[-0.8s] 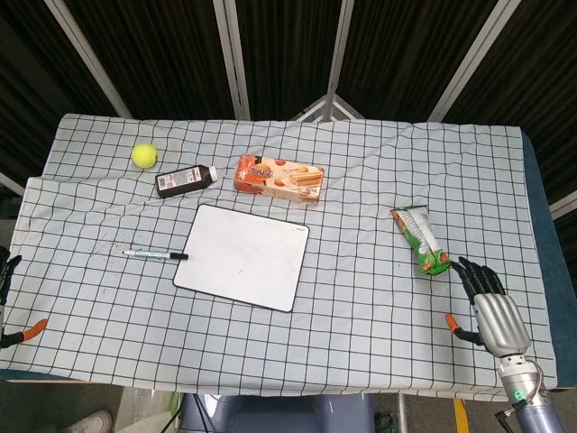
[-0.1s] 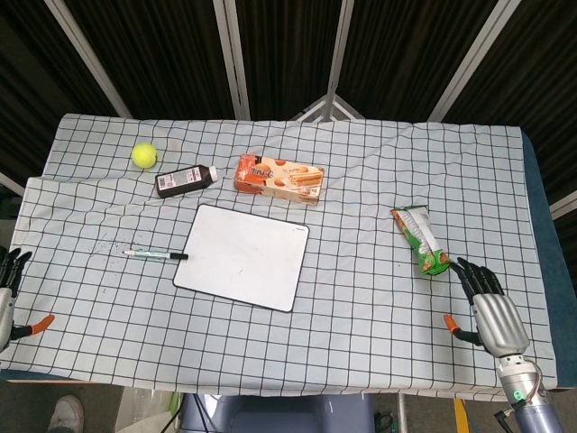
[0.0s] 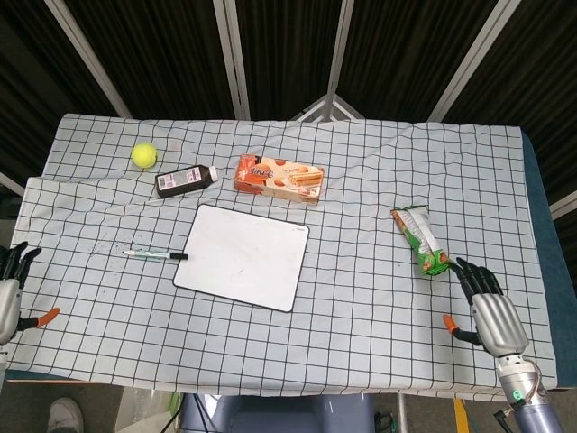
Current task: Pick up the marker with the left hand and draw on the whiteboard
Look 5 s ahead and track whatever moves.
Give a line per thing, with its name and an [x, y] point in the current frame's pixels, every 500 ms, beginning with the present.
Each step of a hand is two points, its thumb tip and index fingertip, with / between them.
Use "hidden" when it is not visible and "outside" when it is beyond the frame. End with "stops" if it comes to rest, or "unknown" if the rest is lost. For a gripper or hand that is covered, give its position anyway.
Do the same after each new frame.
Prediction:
marker with black cap: [156, 254] [156, 254] [156, 254] [158, 253] [158, 254] [160, 250] [211, 239] [243, 238] [260, 241] [265, 244] [265, 249]
left robot hand: [59, 309]/[41, 249] [113, 263]/[111, 239] [154, 255]/[154, 239] [161, 258]/[161, 244] [163, 258]/[163, 250] [166, 253]/[165, 245] [215, 242]/[213, 234] [247, 241]/[244, 234] [264, 243]/[261, 236] [269, 247]/[266, 239] [270, 252]/[268, 245]

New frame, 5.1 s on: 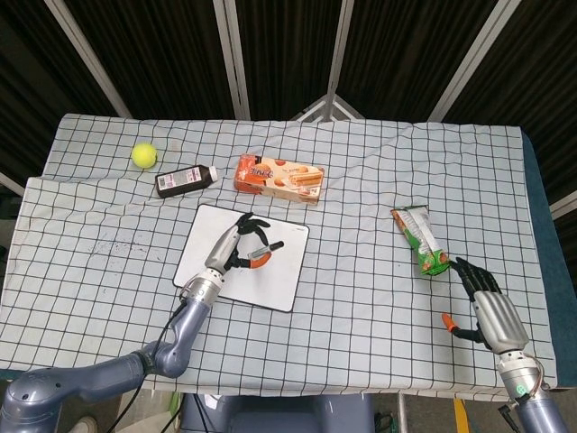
marker with black cap: [265, 250] [268, 261] [260, 251] [261, 242] [265, 245] [262, 245] [241, 236] [210, 223] [179, 232] [162, 251] [162, 252]
left robot hand: [270, 253]/[268, 246] [271, 264]/[270, 256] [263, 253]/[261, 245] [265, 245]/[263, 238] [269, 248]/[267, 240] [266, 248]/[265, 241] [245, 239]/[243, 231] [215, 227]/[212, 219] [186, 236]/[185, 227] [161, 263]/[165, 233] [118, 269]/[102, 210]

